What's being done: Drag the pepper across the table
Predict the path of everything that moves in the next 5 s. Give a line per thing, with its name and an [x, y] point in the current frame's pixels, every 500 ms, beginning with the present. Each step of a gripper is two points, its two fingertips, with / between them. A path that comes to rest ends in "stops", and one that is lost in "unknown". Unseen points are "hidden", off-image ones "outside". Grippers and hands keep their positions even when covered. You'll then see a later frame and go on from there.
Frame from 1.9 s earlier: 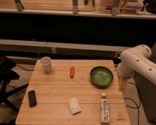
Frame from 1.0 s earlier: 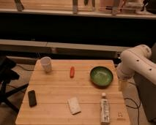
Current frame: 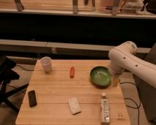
robot's right gripper: [113, 86]/[107, 69] [110, 84]/[104, 68] [106, 82]/[98, 67] [102, 80]/[93, 65] [98, 77]/[89, 64] [95, 76]/[84, 63] [93, 75]/[82, 63] [91, 75]/[79, 63] [89, 75]/[77, 64] [88, 75]/[76, 65] [86, 75]/[74, 66]

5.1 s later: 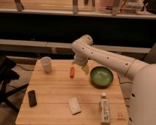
robot's right gripper: [86, 75]/[74, 66] [85, 75]/[72, 67] [84, 75]/[71, 68] [83, 75]/[71, 69] [83, 75]/[70, 69] [83, 75]/[70, 69] [82, 75]/[70, 69] stops

